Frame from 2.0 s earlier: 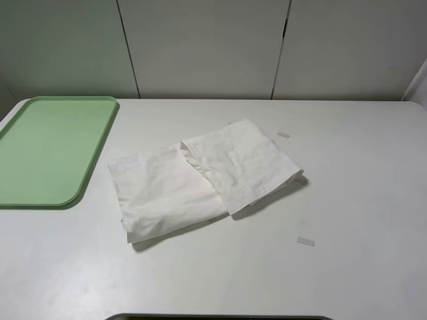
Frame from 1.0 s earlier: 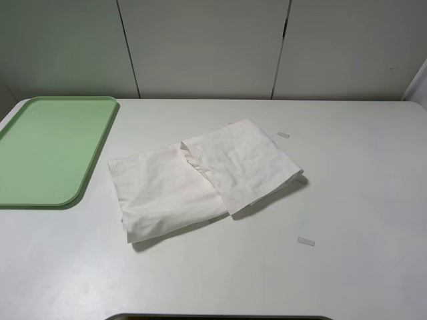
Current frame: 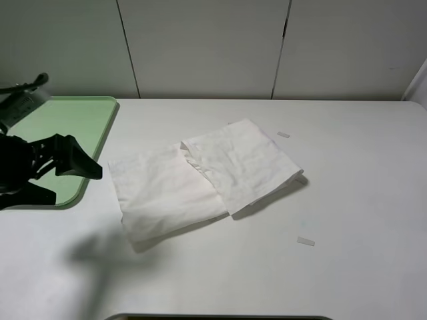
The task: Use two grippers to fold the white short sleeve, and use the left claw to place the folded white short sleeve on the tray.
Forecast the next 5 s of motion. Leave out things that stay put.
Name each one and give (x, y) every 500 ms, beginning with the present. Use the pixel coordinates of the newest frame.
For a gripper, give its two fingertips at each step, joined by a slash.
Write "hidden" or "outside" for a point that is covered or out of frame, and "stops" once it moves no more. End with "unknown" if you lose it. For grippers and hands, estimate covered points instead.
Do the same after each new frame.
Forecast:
white short-sleeve shirt: (202, 179) (202, 179) (202, 179) (203, 179) (180, 179) (152, 178) (148, 178) (174, 177) (191, 176) (205, 174) (207, 173)
left gripper: (101, 173)/(55, 199) (132, 195)/(86, 213) (151, 200)/(110, 212) (143, 204)/(132, 208) (114, 192)/(111, 193) (82, 174)/(79, 175) (91, 164)/(88, 165) (152, 161)/(150, 163) (194, 159)/(191, 161) (221, 164)/(218, 165) (238, 157)/(228, 158)

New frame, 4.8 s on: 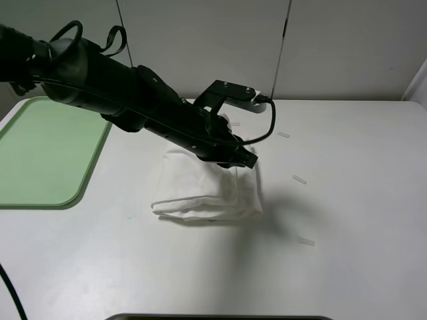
white short-sleeve shirt: (207, 173) (207, 173) (207, 173) (207, 173) (207, 173) (207, 173) (207, 173) (207, 173) (212, 173) (198, 172) (147, 164)
left gripper: (234, 165)/(230, 167) (242, 148)/(226, 149) (222, 151)/(204, 153) (227, 161)/(210, 162) (245, 162)/(227, 162) (217, 154)/(186, 156) (177, 154)/(134, 160) (175, 178)/(135, 188) (187, 184)/(169, 189) (176, 181)/(172, 184) (120, 169)/(117, 171)

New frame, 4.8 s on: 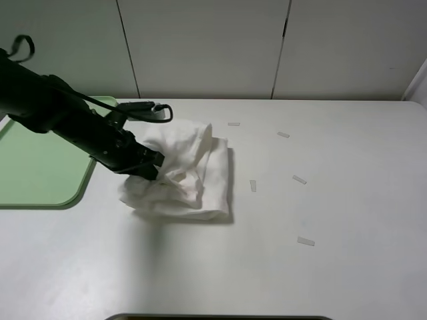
white short-sleeve shirt: (179, 171) (112, 156) (45, 141) (42, 145) (40, 147) (39, 151) stops
left gripper: (155, 177)/(151, 179) (83, 162)/(79, 163) (11, 147)/(7, 148) (12, 153)/(8, 154) (13, 144)/(3, 146) (13, 134)/(0, 137) outside outside outside outside outside

